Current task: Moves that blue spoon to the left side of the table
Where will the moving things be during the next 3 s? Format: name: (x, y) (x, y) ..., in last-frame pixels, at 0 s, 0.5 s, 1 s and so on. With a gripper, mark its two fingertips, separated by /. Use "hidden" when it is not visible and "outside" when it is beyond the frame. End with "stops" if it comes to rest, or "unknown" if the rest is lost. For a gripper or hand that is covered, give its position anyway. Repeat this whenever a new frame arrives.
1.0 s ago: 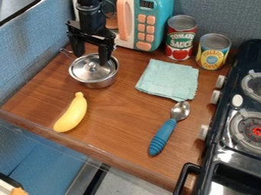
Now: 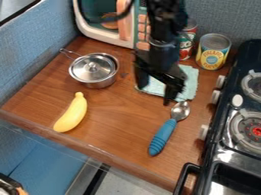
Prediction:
blue-handled metal spoon: (169, 128) (168, 127) (165, 120) (162, 114) (113, 83) (64, 72) (47, 77)
black robot gripper: (141, 88)/(167, 104) (149, 115)/(173, 131) (151, 115)/(170, 128) (154, 116)/(167, 125) (104, 85)/(116, 93) (54, 74)/(66, 81) (37, 78)/(49, 84)

